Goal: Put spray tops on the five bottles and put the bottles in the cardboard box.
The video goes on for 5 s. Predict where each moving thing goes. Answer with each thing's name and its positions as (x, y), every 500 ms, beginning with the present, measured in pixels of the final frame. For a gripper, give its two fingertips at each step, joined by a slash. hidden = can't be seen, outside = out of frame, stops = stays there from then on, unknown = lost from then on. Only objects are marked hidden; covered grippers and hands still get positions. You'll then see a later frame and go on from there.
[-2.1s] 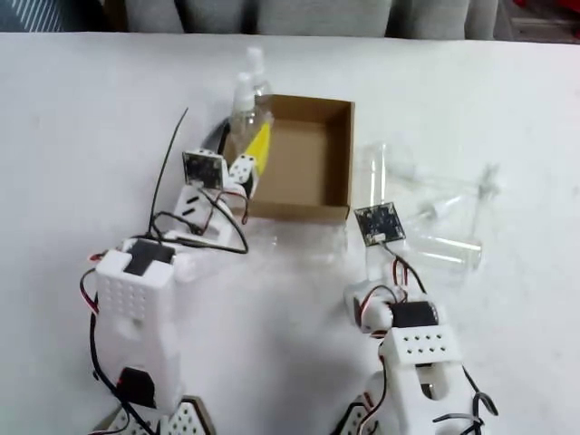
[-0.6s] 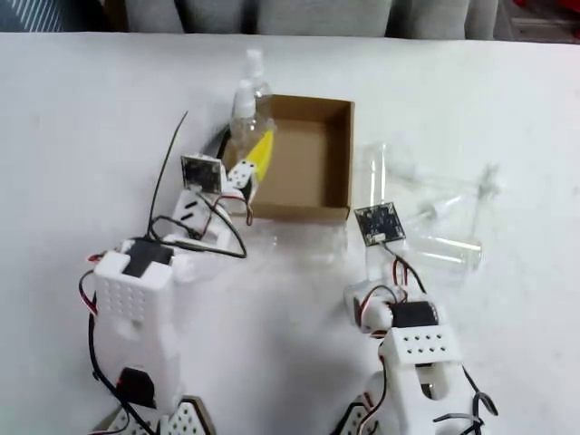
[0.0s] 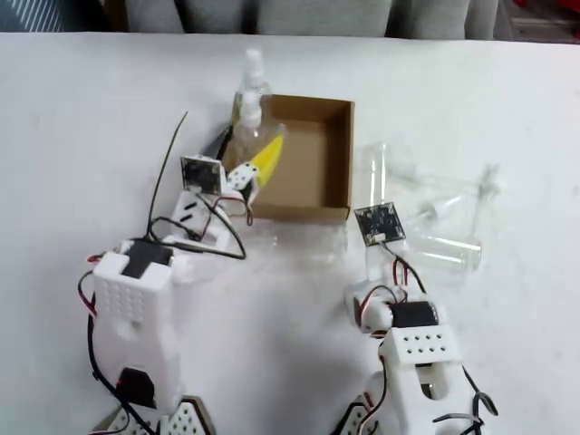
left gripper: (233, 124)/(283, 130) (231, 134)/(281, 139) (226, 118)/(280, 122) (221, 145)/(276, 150) (217, 172)/(272, 177) (212, 197)/(267, 203) (206, 213)/(263, 219) (181, 246)/(240, 247) (170, 270)/(196, 274) (163, 281)/(190, 285) (167, 274)/(194, 275)

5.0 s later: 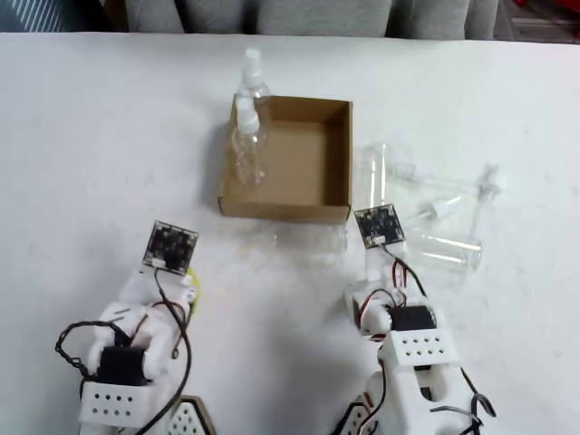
clear plastic bottle: (302, 241) (302, 241) (302, 241) (302, 241) (302, 241) (302, 241) (302, 241) (302, 241) (302, 241) (287, 243) (274, 245)
left gripper: (167, 274)/(194, 275) (160, 272)/(186, 273) (154, 270)/(179, 271) (154, 270)/(179, 271) (154, 270)/(179, 271) (155, 270)/(180, 271) (158, 270)/(183, 272) (175, 275)/(200, 280) (175, 280)/(201, 286) stops
right gripper: (366, 279)/(377, 276) (377, 279)/(388, 277) (379, 279)/(390, 277) (379, 279)/(390, 277) (383, 280)/(393, 278) (388, 280)/(399, 279) (401, 279)/(411, 280) (376, 232)/(389, 231) (366, 242)/(379, 240) (345, 253)/(357, 250) (334, 259)/(345, 256)

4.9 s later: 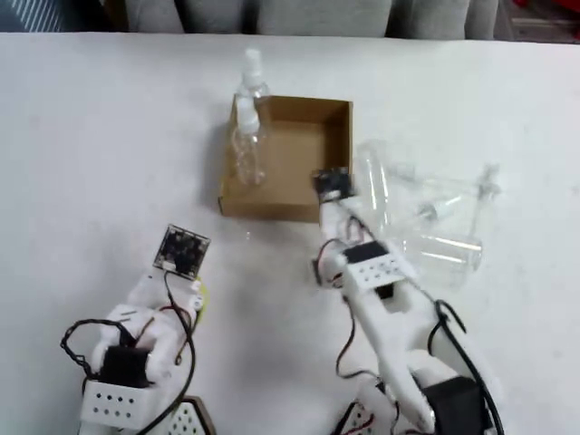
clear plastic bottle: (275, 244) (271, 249) (269, 249) (250, 258) (237, 261) stops
left gripper: (175, 283)/(201, 289) (168, 283)/(194, 287) (167, 283)/(193, 287) (166, 283)/(192, 287) (166, 283)/(192, 286) (159, 277)/(187, 279) (144, 262)/(180, 262) (153, 248)/(199, 244) (171, 244)/(233, 232) (183, 246)/(249, 231) (195, 249)/(251, 235)
right gripper: (328, 261)/(339, 257) (357, 252)/(368, 250) (330, 254)/(341, 250) (297, 274)/(307, 268) (305, 278)/(314, 272) (324, 277)/(334, 272) (327, 280)/(338, 275) stops

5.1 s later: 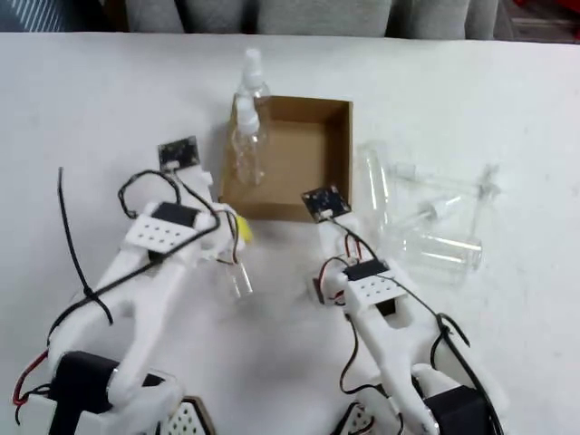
clear plastic bottle: (232, 260) (233, 260) (231, 260) (228, 262) (215, 281) (205, 297) (223, 301) stops
left gripper: (198, 249)/(251, 236) (192, 246)/(253, 229) (198, 250)/(252, 235) (207, 250)/(253, 243) (203, 260)/(246, 264) (200, 269)/(242, 275) (200, 269)/(257, 277) (203, 258)/(263, 266) (205, 253)/(252, 259) (205, 253)/(256, 258) (194, 258)/(254, 261)

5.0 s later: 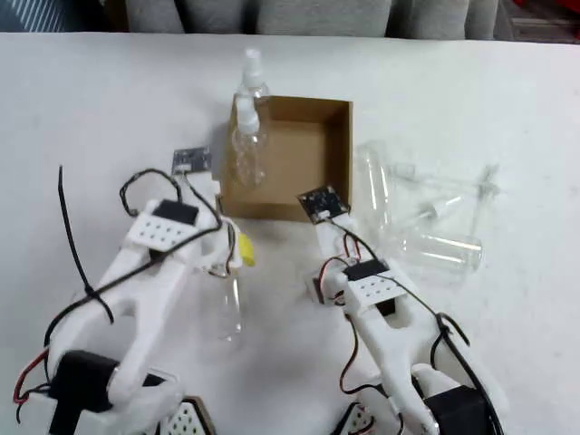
clear plastic bottle: (220, 299) (220, 299) (218, 295) (208, 291) (203, 281) (197, 271) (194, 265) stops
left gripper: (194, 258)/(254, 261) (200, 270)/(255, 274) (204, 266)/(250, 270) (205, 259)/(247, 266) (195, 250)/(237, 255) (185, 240)/(227, 243) (179, 235)/(221, 236) stops
right gripper: (327, 281)/(338, 276) (327, 281)/(338, 276) (327, 281)/(338, 276) (327, 281)/(338, 276) (365, 264)/(377, 260) (403, 246)/(415, 244) (430, 221)/(445, 219) (477, 185)/(500, 190) (480, 177)/(507, 188) (478, 181)/(501, 192) (482, 179)/(501, 189)

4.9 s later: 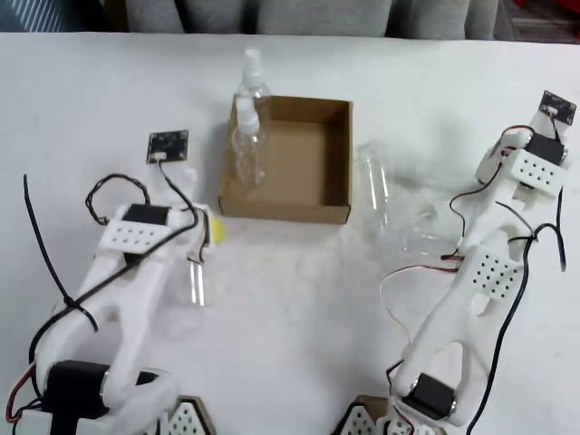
clear plastic bottle: (194, 265) (194, 265) (192, 265) (191, 265) (189, 262) (189, 246) (189, 231) (209, 232) (237, 246) (248, 248) (229, 240)
white spray top: hidden hidden hidden hidden hidden hidden (295, 157) (290, 160) (308, 159) (311, 129) (226, 138)
left gripper: (179, 235)/(221, 236) (179, 235)/(221, 236) (176, 233)/(219, 233) (173, 231)/(218, 231) (171, 227)/(217, 227) (173, 216)/(220, 215) (174, 205)/(222, 204) (196, 208)/(245, 210) (228, 223)/(273, 234) (239, 226)/(283, 240) (219, 218)/(264, 228)
right gripper: (478, 184)/(498, 193) (495, 161)/(515, 171) (483, 166)/(503, 175) (471, 172)/(492, 178) (447, 175)/(469, 179) (377, 172)/(401, 170) (307, 170)/(333, 162) (275, 168)/(304, 159) (290, 161)/(322, 154) (291, 128)/(327, 121) (282, 119)/(305, 114)

